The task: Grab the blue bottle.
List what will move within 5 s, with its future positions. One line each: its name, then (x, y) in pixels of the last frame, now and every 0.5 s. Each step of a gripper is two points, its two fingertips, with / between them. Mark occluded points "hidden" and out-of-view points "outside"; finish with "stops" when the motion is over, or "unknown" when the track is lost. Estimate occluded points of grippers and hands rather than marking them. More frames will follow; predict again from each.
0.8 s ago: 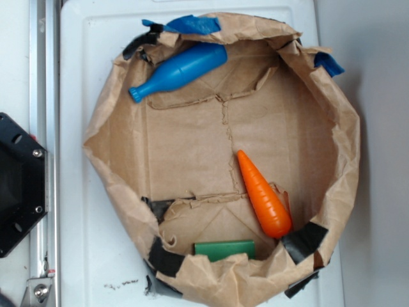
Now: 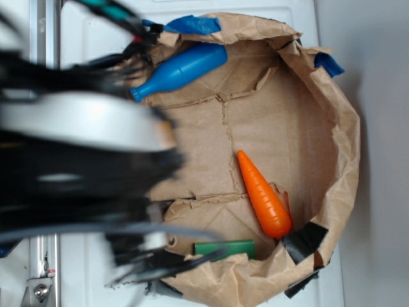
blue plastic bottle: (181, 70) (181, 70) (181, 70) (181, 68) (182, 68) (182, 69) (182, 68) (183, 68) (184, 68) (190, 71) (193, 80)
black robot gripper: (139, 251)/(137, 157) (200, 201)/(196, 119) (195, 174)/(190, 99) (204, 140)/(186, 69) (207, 133)/(186, 63) (209, 130)/(188, 58) (209, 127)/(187, 55) (206, 120)/(185, 50) (203, 113)/(183, 48) (208, 105)/(191, 53) (211, 105)/(197, 62)

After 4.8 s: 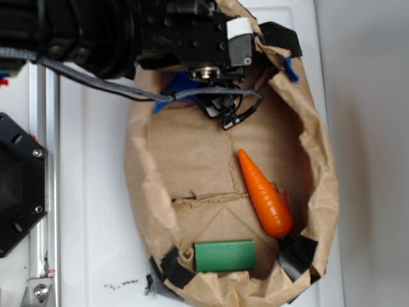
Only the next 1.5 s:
blue plastic bottle: (196, 74) (189, 88) (183, 101) (177, 115)
black robot gripper: (214, 99)/(198, 56) (207, 115)/(195, 71) (201, 130)/(191, 85) (194, 145)/(187, 99)

